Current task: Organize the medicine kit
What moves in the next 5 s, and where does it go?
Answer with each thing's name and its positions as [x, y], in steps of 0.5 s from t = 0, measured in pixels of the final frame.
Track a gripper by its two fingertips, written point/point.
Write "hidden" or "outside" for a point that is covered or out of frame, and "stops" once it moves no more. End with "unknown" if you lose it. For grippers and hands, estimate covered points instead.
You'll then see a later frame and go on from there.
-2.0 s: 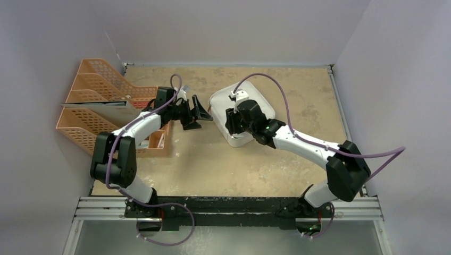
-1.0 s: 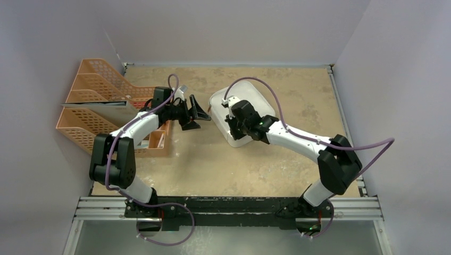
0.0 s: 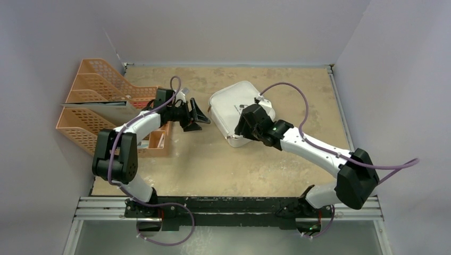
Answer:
robot's left gripper: [203, 127]/[210, 121] [223, 133]/[230, 129] [239, 138]/[245, 135] [242, 141]/[249, 138] [223, 128]/[231, 124] [198, 120]/[208, 115] [193, 123]/[204, 118] stops
robot's right gripper: [236, 129]/[247, 132] [249, 125]/[260, 132] [253, 121]/[263, 127] [253, 123]/[263, 128] [250, 127]/[260, 130] [235, 135]/[247, 141] [231, 132]/[241, 141] [234, 135]/[241, 143] [236, 137]/[240, 140] [243, 138]/[243, 138] [229, 141]/[230, 141]

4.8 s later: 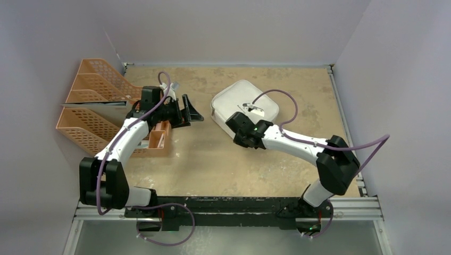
robot's left gripper: [191, 123]/[203, 118] [202, 129]/[211, 124] [213, 133]/[222, 127] [220, 133]/[225, 130] [222, 132]/[224, 131] [224, 133]/[226, 132] [223, 131]/[225, 131] [223, 131]/[225, 130] [224, 131]/[226, 130] [215, 115]/[219, 114] [211, 117]/[218, 115]
robot's right gripper: [239, 140]/[240, 140] [228, 144]/[228, 144] [225, 144]/[225, 144] [225, 144]/[225, 144] [228, 144]/[228, 144] [233, 144]/[233, 144] [235, 146]/[235, 146] [238, 147]/[238, 147] [248, 146]/[248, 146] [253, 150]/[253, 150] [231, 141]/[240, 141]

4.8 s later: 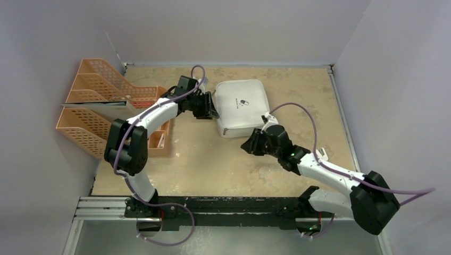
robot's left gripper: [213, 117]/[219, 116] [200, 117]/[206, 114] [198, 122]/[204, 118] [199, 122]/[204, 119] [199, 123]/[204, 119] [212, 127]/[218, 123] [216, 126]/[222, 122] [218, 122]/[224, 118] [219, 123]/[222, 121] stops
robot's right gripper: [242, 146]/[246, 146] [221, 136]/[232, 136] [218, 131]/[228, 131] [223, 131]/[227, 132] [224, 132]/[224, 132] [222, 133]/[222, 133] [222, 133]/[222, 133] [222, 133]/[222, 133] [223, 132]/[223, 132] [229, 134]/[229, 134] [235, 134]/[235, 134]

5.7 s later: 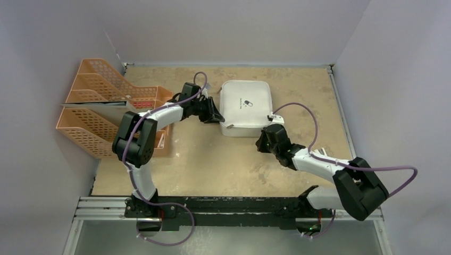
robot's right gripper: [256, 143]/[256, 143] [233, 128]/[240, 125] [227, 132]/[234, 126] [227, 131]/[232, 126] [231, 127]/[231, 127] [234, 130]/[234, 130] [240, 132]/[240, 132] [258, 131]/[258, 131] [230, 135]/[240, 133] [222, 133]/[234, 131] [229, 129]/[232, 129]

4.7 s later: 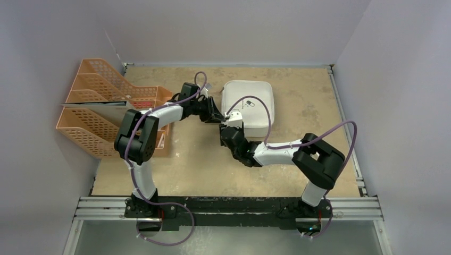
robot's left gripper: [222, 122]/[224, 121] [222, 121]/[224, 120] [223, 121]/[226, 120] [223, 121]/[225, 120] [223, 121]/[225, 120] [213, 112]/[217, 111] [219, 123]/[226, 120] [218, 124]/[226, 122] [219, 126]/[227, 122] [225, 120]/[234, 114] [228, 119]/[233, 115]
robot's right gripper: [224, 132]/[234, 130] [231, 128]/[231, 128] [237, 130]/[237, 130] [250, 130]/[250, 130] [269, 130]/[269, 130] [254, 133]/[254, 133] [239, 134]/[249, 132] [237, 129]/[245, 127] [240, 122]/[240, 122] [240, 125]/[240, 125] [243, 129]/[250, 129]

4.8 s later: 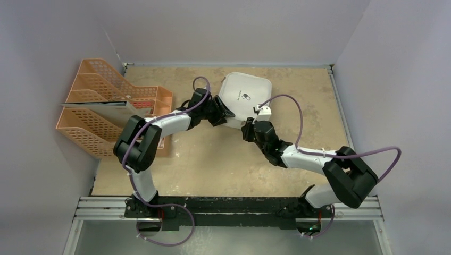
robot's left gripper: [227, 120]/[234, 115] [228, 118]/[233, 114] [229, 118]/[234, 114] [229, 118]/[233, 114] [228, 119]/[233, 116] [225, 119]/[230, 115] [218, 118]/[225, 114] [222, 114]/[230, 114] [214, 111]/[221, 110] stops
robot's right gripper: [243, 127]/[247, 127] [239, 127]/[247, 126] [238, 121]/[244, 121] [244, 119]/[244, 119] [253, 122]/[253, 122] [271, 123]/[271, 123] [255, 124]/[257, 124] [245, 129]/[255, 128] [239, 124]/[249, 124] [240, 120]/[247, 119] [245, 117]/[248, 117]

